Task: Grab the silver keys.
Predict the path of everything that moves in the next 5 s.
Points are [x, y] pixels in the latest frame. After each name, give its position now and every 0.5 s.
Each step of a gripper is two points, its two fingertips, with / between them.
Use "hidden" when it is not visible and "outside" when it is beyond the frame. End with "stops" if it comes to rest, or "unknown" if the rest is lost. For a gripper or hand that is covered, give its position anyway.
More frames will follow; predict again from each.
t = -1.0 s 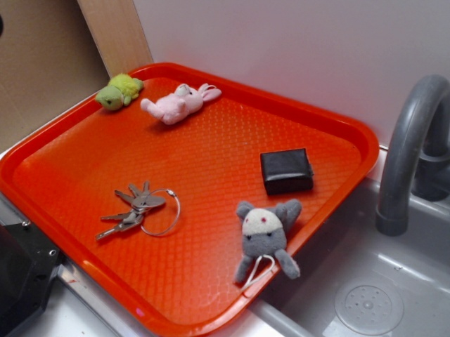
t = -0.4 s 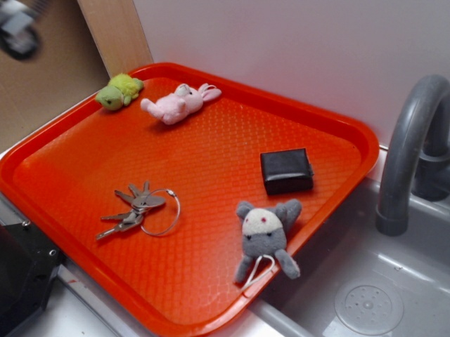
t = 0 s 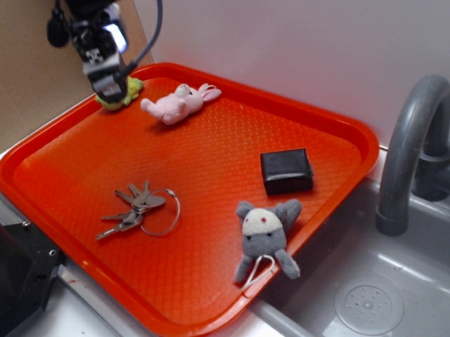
silver keys on wire ring: [140, 210] [140, 210] [140, 210] [140, 210] [140, 210] [140, 210] [140, 210] [140, 210] [140, 210] [146, 210] [129, 216]
robot's right gripper: [122, 53]/[123, 90] [176, 113]/[147, 157] [182, 188]/[128, 225] [169, 218]/[112, 256] [168, 152]/[117, 193] [193, 175]/[146, 210] [208, 191]/[162, 224] [209, 200]/[162, 233] [213, 208]/[171, 239] [205, 216]/[186, 231] [186, 211]/[173, 220]

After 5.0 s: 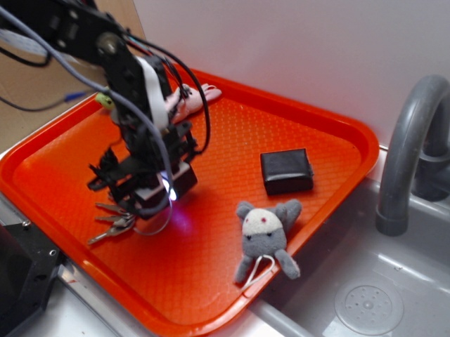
silver keys on wire ring: [129, 216] [144, 204] [143, 204] [143, 204] [143, 204] [143, 204] [143, 204] [139, 207] [131, 212] [134, 202] [136, 192]
robot's right gripper: [186, 211]/[173, 220] [148, 153]/[135, 164] [137, 117]/[115, 140] [175, 154]/[143, 189] [185, 162]/[156, 194] [195, 179]/[167, 210] [194, 191]/[164, 222] [189, 203]/[156, 235] [185, 210]/[167, 228] [178, 214]/[168, 224] [158, 162]/[148, 173]

